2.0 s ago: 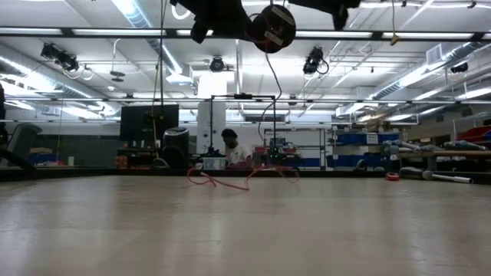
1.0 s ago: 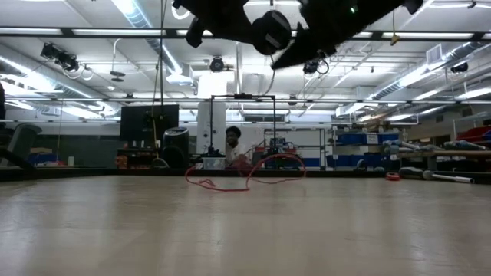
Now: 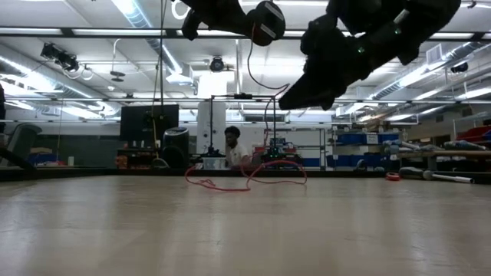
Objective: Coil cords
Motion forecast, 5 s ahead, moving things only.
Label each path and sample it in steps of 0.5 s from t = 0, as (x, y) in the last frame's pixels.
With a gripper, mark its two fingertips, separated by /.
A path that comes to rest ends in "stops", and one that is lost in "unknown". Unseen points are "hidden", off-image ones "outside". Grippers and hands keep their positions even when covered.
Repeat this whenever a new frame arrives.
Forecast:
black spool: (265, 24) (265, 24) (266, 24) (255, 44) (251, 57) (265, 54) (279, 49) (286, 39) (289, 33) (285, 24) (267, 36)
red cord: (257, 159) (257, 159) (261, 159) (265, 156) (265, 147) (257, 148) (250, 157) (248, 161) (247, 160) (245, 159) (242, 161)
robot's left gripper: (253, 33)/(253, 33) (253, 33)/(253, 33) (253, 33)/(253, 33) (243, 49)/(243, 49) (236, 62)/(236, 62) (252, 68)/(253, 68) (270, 53)/(270, 52) (273, 41)/(273, 41) (277, 36)/(277, 36) (274, 30)/(274, 30) (254, 40)/(254, 40)
robot's right gripper: (281, 104)/(281, 108) (276, 90)/(276, 96) (281, 105)/(281, 105) (308, 85)/(308, 85) (303, 18)/(303, 18) (264, 7)/(264, 7) (251, 39)/(251, 39) (258, 51)/(258, 51) (275, 78)/(276, 77) (292, 106)/(294, 101) (283, 84)/(285, 79)

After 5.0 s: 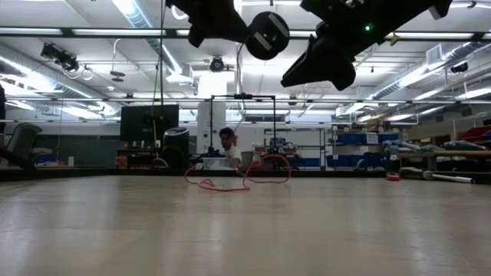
black spool: (267, 36) (270, 28) (278, 10) (283, 0) (283, 0) (282, 5) (278, 28) (275, 51) (287, 44) (290, 34) (286, 29)
red cord: (242, 161) (242, 160) (251, 154) (259, 151) (262, 151) (266, 150) (267, 141) (269, 133) (266, 134) (269, 139) (271, 136)
robot's left gripper: (254, 40)/(254, 40) (251, 41)/(251, 41) (268, 7)/(268, 7) outside outside outside (250, 38)/(250, 38) (258, 56)/(258, 56) (273, 49)/(273, 49) (280, 38)/(280, 38) (275, 38)/(275, 38)
robot's right gripper: (283, 84)/(285, 79) (272, 102)/(273, 103) (276, 77)/(276, 82) (273, 68)/(273, 74) (273, 75)/(274, 79) (275, 83)/(275, 83) (305, 77)/(305, 77) (306, 7)/(306, 7) (280, 13)/(280, 14) (276, 48)/(276, 48) (289, 62)/(291, 63)

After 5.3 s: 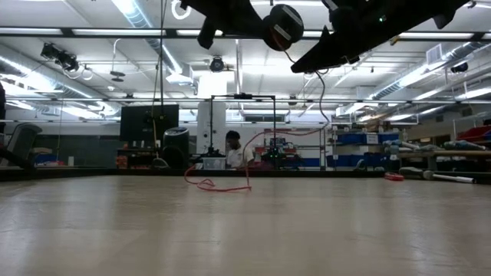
black spool: (282, 28) (279, 25) (276, 24) (276, 27) (274, 33) (268, 44) (272, 43) (272, 47) (271, 46) (278, 31) (287, 22)
red cord: (272, 133) (271, 133) (271, 134) (273, 141) (271, 141) (261, 130) (257, 124) (260, 130) (269, 127) (261, 135) (259, 142)
robot's left gripper: (270, 35)/(270, 35) (262, 30)/(262, 30) (262, 31)/(262, 31) (261, 35)/(261, 35) (255, 49)/(255, 49) (250, 56)/(250, 56) (262, 51)/(262, 51) (258, 62)/(259, 62) (257, 62)/(258, 62) (264, 49)/(264, 49) (280, 42)/(280, 42)
robot's right gripper: (292, 69)/(294, 69) (295, 75)/(296, 75) (299, 83)/(300, 82) (302, 91)/(303, 90) (313, 91)/(313, 91) (303, 40)/(303, 40) (291, 10)/(291, 10) (287, 5)/(287, 5) (297, 3)/(297, 3) (280, 7)/(280, 7) (265, 11)/(267, 12)

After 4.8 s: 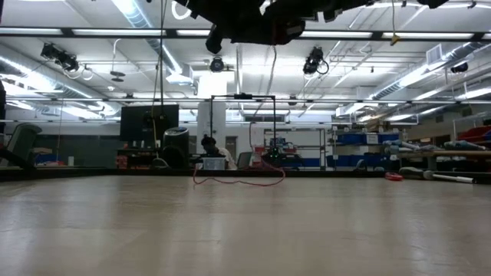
black spool: (285, 23) (288, 17) (284, 4) (284, 3) (283, 1) (284, 1) (279, 10) (264, 42) (267, 57) (273, 53) (274, 37)
red cord: (255, 143) (262, 141) (261, 136) (262, 135) (263, 134) (265, 135) (277, 136) (297, 135) (295, 135) (278, 140) (282, 135)
robot's left gripper: (276, 42)/(276, 42) (280, 41)/(280, 41) (276, 22)/(276, 22) (278, 16)/(278, 16) (278, 14)/(278, 14) (284, 2)/(284, 2) (271, 23)/(271, 23) (252, 61)/(252, 61) (255, 75)/(255, 75) (266, 70)/(266, 70) (283, 48)/(283, 48)
robot's right gripper: (267, 11)/(268, 11) (269, 22)/(273, 22) (276, 32)/(280, 32) (271, 45)/(273, 46) (272, 53)/(272, 54) (269, 70)/(269, 70) (300, 94)/(300, 94) (311, 43)/(311, 43) (293, 33)/(293, 33) (263, 33)/(263, 33) (262, 47)/(263, 48)

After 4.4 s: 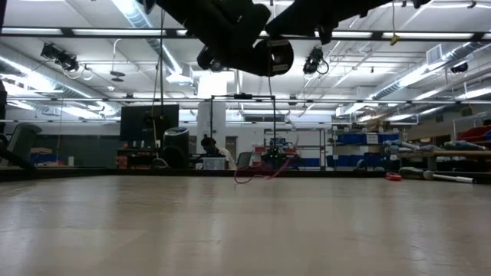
black spool: (272, 56) (273, 40) (274, 24) (264, 25) (255, 32) (256, 27) (260, 21) (273, 23) (289, 25) (294, 22) (292, 16)
red cord: (277, 141) (281, 136) (285, 131) (282, 130) (279, 130) (279, 129) (281, 127) (289, 129) (297, 129) (300, 127) (300, 125)
robot's left gripper: (262, 74)/(262, 74) (279, 53)/(279, 53) (282, 38)/(282, 38) (260, 46)/(260, 46) (253, 57)/(253, 57) (250, 59)/(250, 59) (261, 48)/(261, 48) (264, 53)/(266, 51) (254, 50)/(259, 42) (269, 27)/(275, 16) (282, 33)/(283, 32)
robot's right gripper: (267, 28)/(267, 28) (261, 43)/(261, 44) (275, 62)/(276, 62) (288, 69)/(288, 69) (284, 49)/(285, 50) (275, 27)/(275, 32) (269, 16)/(269, 19) (277, 21)/(277, 21) (301, 23)/(301, 23) (297, 14)/(297, 15) (288, 13)/(288, 14)

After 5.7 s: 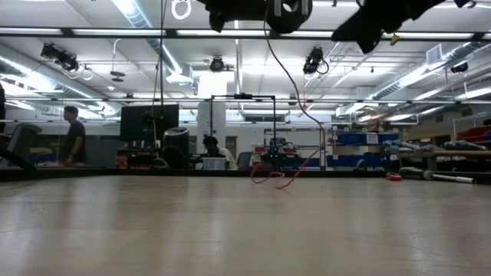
black spool: (288, 8) (288, 4) (283, 18) (275, 36) (271, 44) (272, 45) (285, 41) (287, 35) (287, 32) stops
red cord: (300, 123) (294, 123) (296, 120) (299, 118) (294, 112) (284, 109) (267, 125) (277, 119) stops
robot's left gripper: (275, 18)/(275, 18) (277, 11)/(277, 11) (277, 10)/(277, 10) (267, 32)/(267, 32) (258, 51)/(258, 51) (257, 52)/(257, 52) (274, 50)/(274, 50) (276, 42)/(276, 42) (275, 36)/(275, 36) stops
robot's right gripper: (334, 32)/(332, 35) (301, 80)/(297, 87) (287, 86)/(284, 91) (316, 89)/(316, 89) (311, 24)/(311, 24) (285, 8)/(285, 8) (269, 19)/(269, 19) (277, 52)/(277, 53) (282, 59)/(283, 61) (280, 86)/(281, 86) (299, 105)/(300, 104)

